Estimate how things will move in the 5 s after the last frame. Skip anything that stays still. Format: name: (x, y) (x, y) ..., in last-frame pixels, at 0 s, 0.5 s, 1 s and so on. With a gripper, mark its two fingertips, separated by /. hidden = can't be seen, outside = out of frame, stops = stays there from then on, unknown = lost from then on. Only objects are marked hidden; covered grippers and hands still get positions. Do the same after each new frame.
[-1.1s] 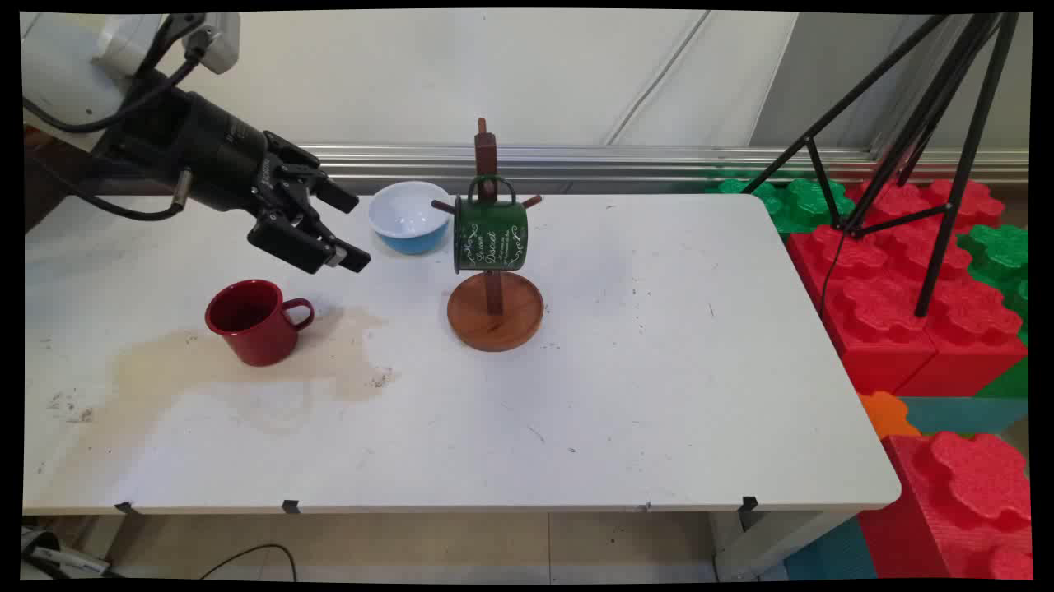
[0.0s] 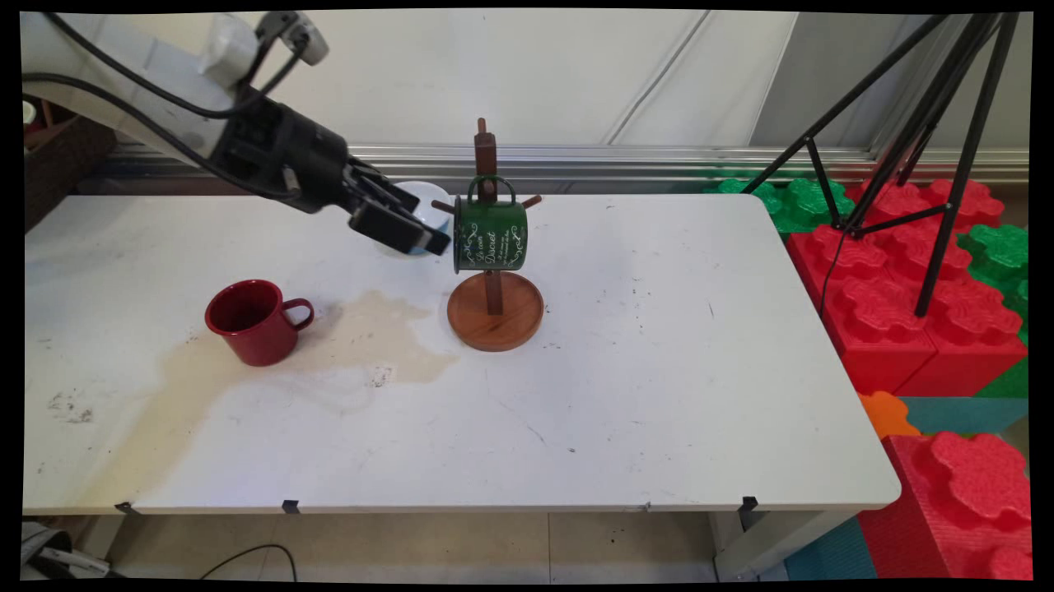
green mug with white lettering: (491, 232) (491, 232) (491, 232) (491, 231) (487, 220) (482, 218) (480, 218) (487, 221) (469, 238) (422, 269) (380, 298)
black robot gripper: (445, 247)/(417, 204) (480, 256)/(458, 215) (504, 261)/(481, 224) (510, 259)/(494, 238) (501, 245)/(496, 235) (494, 245)/(489, 235) (490, 246)/(485, 237) (491, 253)/(488, 243) (467, 275)/(464, 265) (413, 305)/(410, 295) (367, 331)/(367, 321)

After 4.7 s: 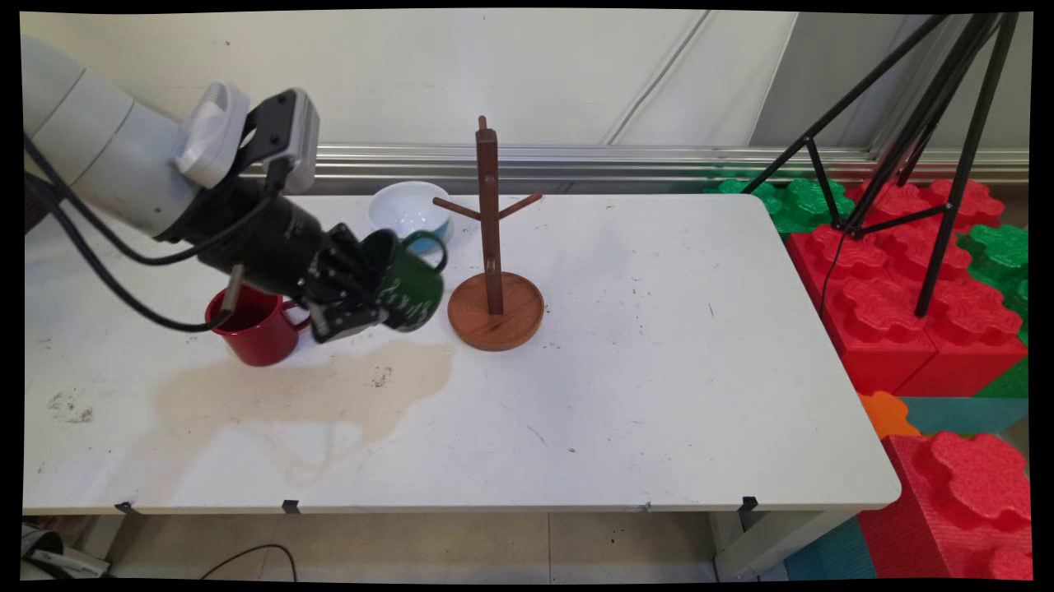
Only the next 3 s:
green mug with white lettering: (403, 281) (368, 306) (363, 312) (361, 316) (364, 319) stops
black robot gripper: (392, 316)/(390, 306) (355, 339)/(355, 329) (352, 343)/(353, 333) (352, 345)/(354, 335) (356, 345)/(358, 335) stops

